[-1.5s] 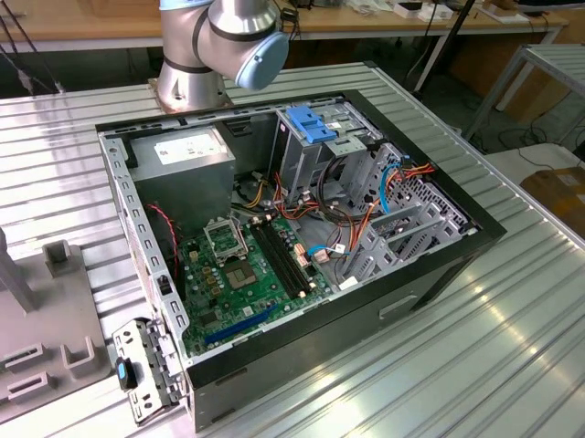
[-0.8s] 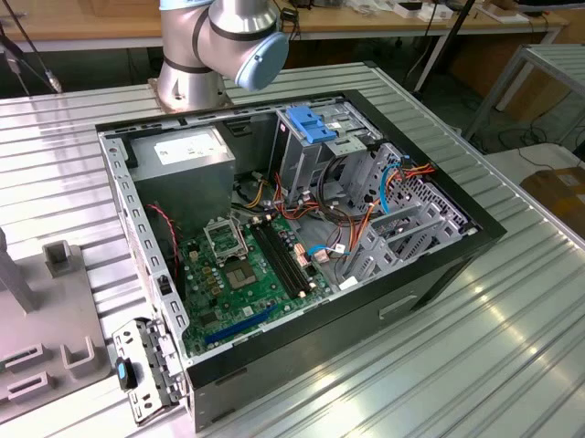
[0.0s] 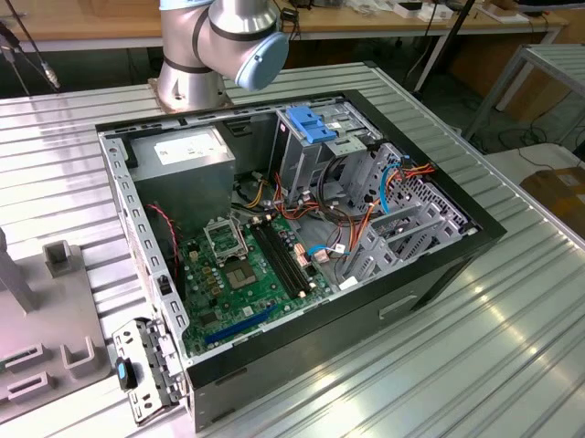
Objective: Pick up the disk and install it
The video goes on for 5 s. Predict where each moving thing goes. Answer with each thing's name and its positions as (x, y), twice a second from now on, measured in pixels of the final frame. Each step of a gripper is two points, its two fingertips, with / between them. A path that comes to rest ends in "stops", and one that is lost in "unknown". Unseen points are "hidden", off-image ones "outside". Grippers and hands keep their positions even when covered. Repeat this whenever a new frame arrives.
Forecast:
hard disk in blue caddy: hidden hidden hidden hidden hidden hidden (4, 89) (9, 66) (17, 53) (25, 47) (45, 44)

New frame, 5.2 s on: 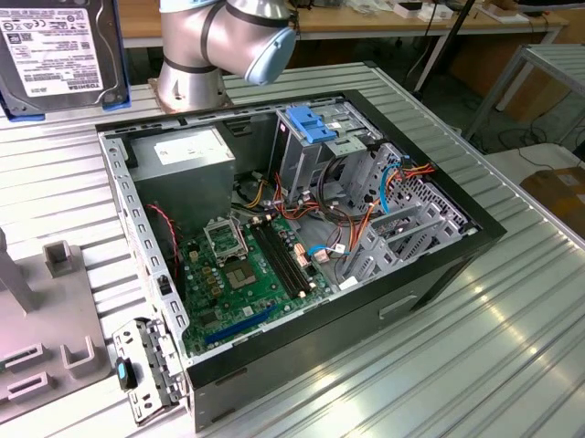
hard disk in blue caddy: (53, 42) (90, 40) (125, 38) (159, 36) (193, 35) (227, 34) (254, 33) stops
gripper: outside outside outside outside outside outside outside stops

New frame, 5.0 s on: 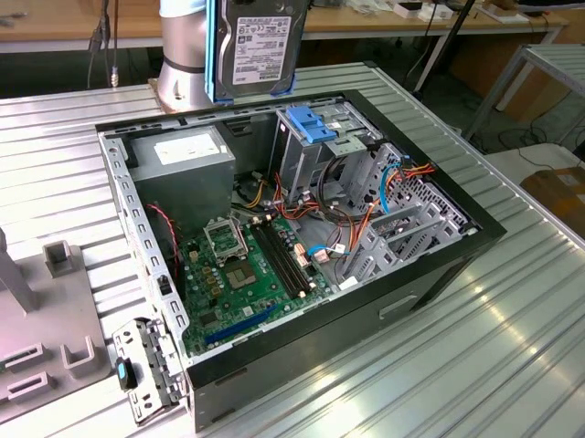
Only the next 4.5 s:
hard disk in blue caddy: (258, 35) (264, 41) (269, 46) (276, 52) (285, 58) (295, 67) (312, 83) (332, 92) (355, 97) (383, 99)
gripper: outside/(242, 2) outside/(248, 8) (242, 2)/(254, 15) (252, 12)/(264, 25) (260, 18)/(273, 32) (271, 29)/(285, 44) (285, 43)/(300, 59) (305, 59)/(321, 76) (339, 61)/(356, 78) (365, 64)/(383, 80)

